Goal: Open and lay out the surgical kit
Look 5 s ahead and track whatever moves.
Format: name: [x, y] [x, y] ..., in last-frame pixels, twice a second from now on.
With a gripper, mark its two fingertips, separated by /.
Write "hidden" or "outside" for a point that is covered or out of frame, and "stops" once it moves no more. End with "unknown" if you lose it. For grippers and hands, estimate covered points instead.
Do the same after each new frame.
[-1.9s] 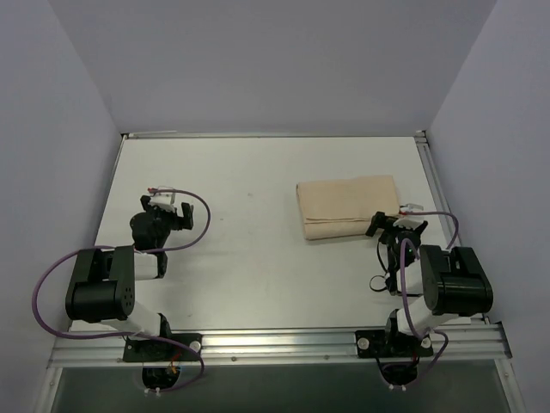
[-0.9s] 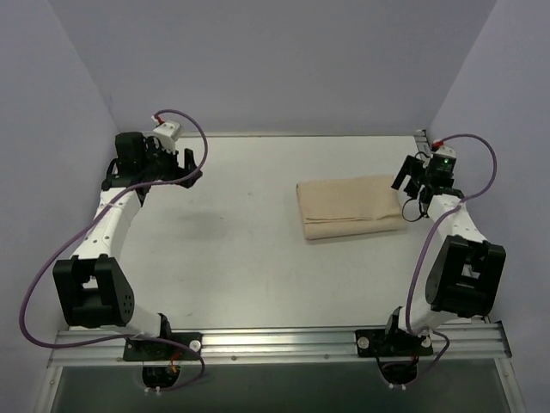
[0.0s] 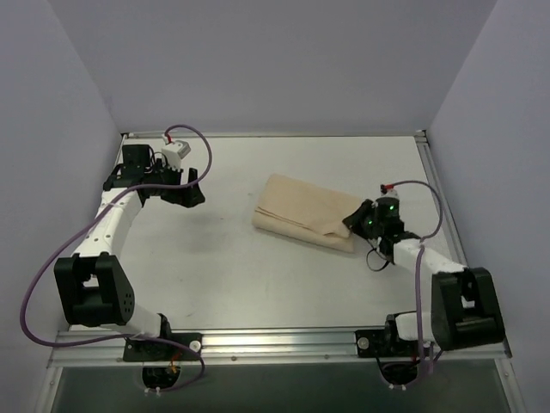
beige wrapping cloth: [308, 213] [267, 229] [272, 229] [278, 225] [279, 223] [279, 223] [279, 223] [279, 223] [280, 222] [299, 220] [308, 223]
robot's left gripper: [184, 192]/[205, 199] [192, 206]/[210, 213] [215, 220]/[229, 227] [224, 211]/[236, 217] [233, 185]/[245, 191] [227, 178]/[242, 184] [212, 185]/[228, 192] [212, 187]/[229, 194] [213, 187]/[229, 194] [221, 189]/[237, 197] [270, 206]/[283, 225]
robot's right gripper: [345, 221]/[348, 223] [271, 256]/[290, 260] [272, 225]/[293, 222] [293, 224]/[308, 222] [296, 228]/[312, 228] [253, 239]/[271, 230] [256, 252]/[268, 242] [259, 248]/[267, 241] [271, 236]/[273, 234] [363, 226]/[366, 227] [378, 241]/[388, 249]

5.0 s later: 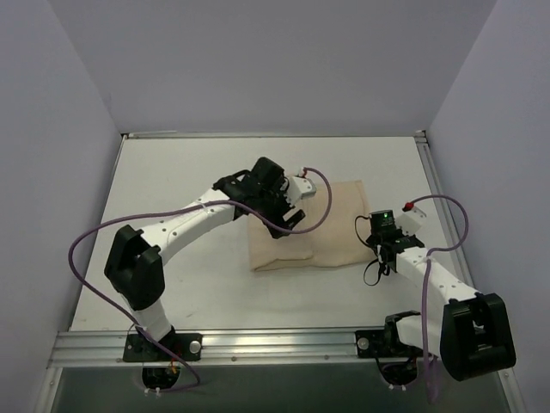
beige wrapping cloth: [308, 224] [308, 224] [308, 224] [308, 224] [294, 219] [279, 218] [274, 218] stops
robot's left gripper: [278, 212]/[290, 233] [306, 248]/[309, 269] [307, 245]/[309, 256] [304, 241]/[304, 241] [222, 197]/[222, 197] [187, 223]/[189, 224] [161, 230]/[181, 237] [189, 182]/[204, 186] [197, 184]/[211, 186] [207, 179]/[208, 179] [207, 178]/[207, 178]
robot's right gripper: [378, 240]/[388, 249] [376, 234]/[388, 244] [375, 235]/[386, 243] [370, 232]/[381, 240] [353, 219]/[364, 225] [344, 217]/[355, 223] [353, 205]/[365, 211] [354, 194]/[367, 198] [354, 188]/[362, 190] [354, 179]/[362, 181] [350, 180]/[363, 181]

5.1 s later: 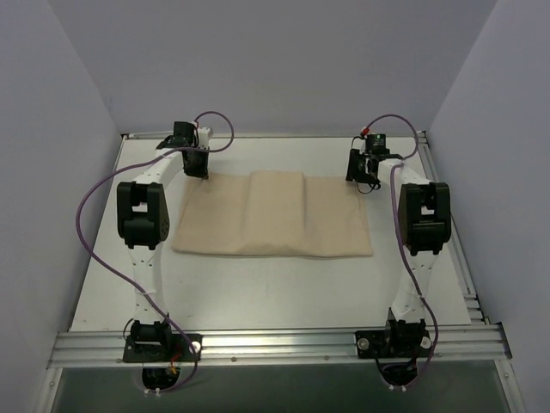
beige wrapping cloth: [273, 214] [273, 214] [273, 214] [273, 213] [273, 210] [274, 213] [276, 219] [277, 227] [274, 234] stops
robot's left gripper: [207, 177]/[207, 177] [207, 176]/[207, 176] [207, 176]/[207, 176] [207, 176]/[207, 176] [202, 165]/[202, 165] [199, 177]/[200, 177] [203, 223]/[204, 223] [191, 270]/[191, 271] [183, 272]/[183, 273] [172, 249]/[173, 272] [174, 184]/[196, 188]
robot's right gripper: [348, 179]/[360, 181] [347, 179]/[352, 180] [341, 180]/[348, 181] [344, 178]/[347, 178] [352, 167]/[355, 168] [361, 200]/[363, 201] [368, 246]/[370, 248] [377, 250]/[387, 261] [370, 212]/[385, 221] [352, 193]/[369, 199] [350, 184]/[360, 187]

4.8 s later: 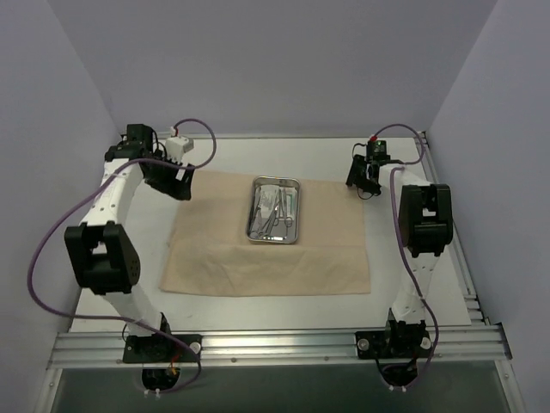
beige wrapping cloth: [272, 236] [272, 234] [275, 216] [278, 204] [278, 204] [278, 204] [278, 204] [277, 204] [277, 205] [273, 213] [272, 221]
metal tray of surgical instruments: [274, 209] [273, 208] [277, 190] [279, 179] stops
robot's left gripper: [171, 188]/[191, 198] [189, 185]/[203, 186] [195, 174]/[195, 174] [191, 167]/[196, 166] [174, 173]/[193, 173] [173, 245]/[190, 248] [178, 243]/[187, 245] [185, 244]/[185, 244] [185, 242]/[185, 242] [172, 255]/[172, 255] [166, 265]/[166, 265]
robot's right gripper: [349, 185]/[363, 189] [352, 185]/[354, 186] [349, 162]/[351, 163] [354, 149]/[365, 156] [379, 188]/[394, 196] [364, 235]/[378, 243] [360, 233]/[374, 240] [365, 232]/[380, 240] [367, 238]/[369, 240] [367, 244]/[370, 246] [378, 267]/[381, 269]

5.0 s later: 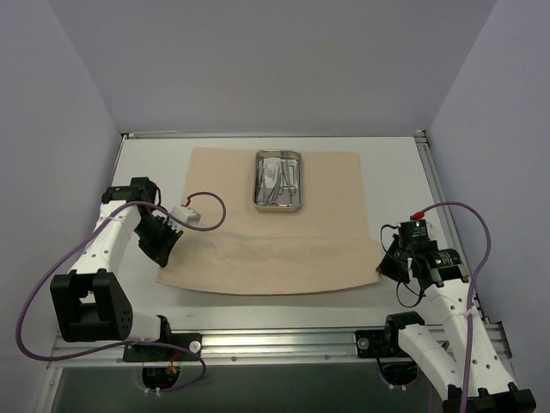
beige wrapping cloth: [272, 222] [272, 229] [272, 237] [272, 237] [272, 237] [277, 230] stops
robot's left gripper: [166, 265]/[166, 265] [160, 258]/[167, 269] [162, 239]/[173, 249] [180, 226]/[194, 230] [182, 233]/[196, 236] [187, 232]/[200, 234] [186, 229]/[200, 232] [199, 232]/[212, 238] [194, 239]/[206, 246] [199, 233]/[212, 240] [192, 243]/[205, 250]
robot's right gripper: [378, 269]/[381, 271] [378, 277]/[387, 282] [373, 247]/[385, 253] [356, 189]/[370, 194] [357, 176]/[360, 177] [357, 167]/[359, 168] [361, 178]/[372, 181] [312, 228]/[315, 228] [331, 251]/[334, 252] [272, 253]/[275, 253] [285, 267]/[287, 267]

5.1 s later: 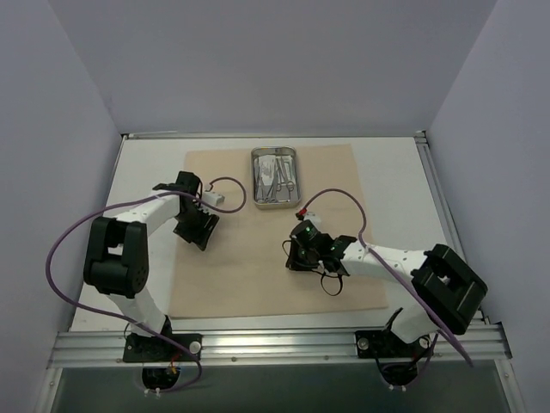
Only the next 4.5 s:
metal tray of surgical instruments: [276, 177] [276, 177] [276, 177] [276, 177] [276, 177] [273, 178] [264, 179] [248, 184] stops
robot's left gripper: [192, 242]/[205, 249] [184, 211]/[199, 219] [181, 211]/[196, 219] [189, 179]/[204, 186] [191, 172]/[207, 177] [192, 174]/[208, 179] [200, 183]/[216, 185] [214, 182]/[229, 183] [215, 185]/[224, 186] [219, 182]/[225, 183]
robot's right gripper: [286, 264]/[289, 264] [306, 195]/[317, 196] [312, 161]/[322, 162] [305, 169]/[314, 169] [294, 178]/[301, 177] [297, 180]/[301, 180] [286, 183]/[290, 184] [268, 188]/[272, 188] [267, 199]/[274, 200] [276, 181]/[284, 182]

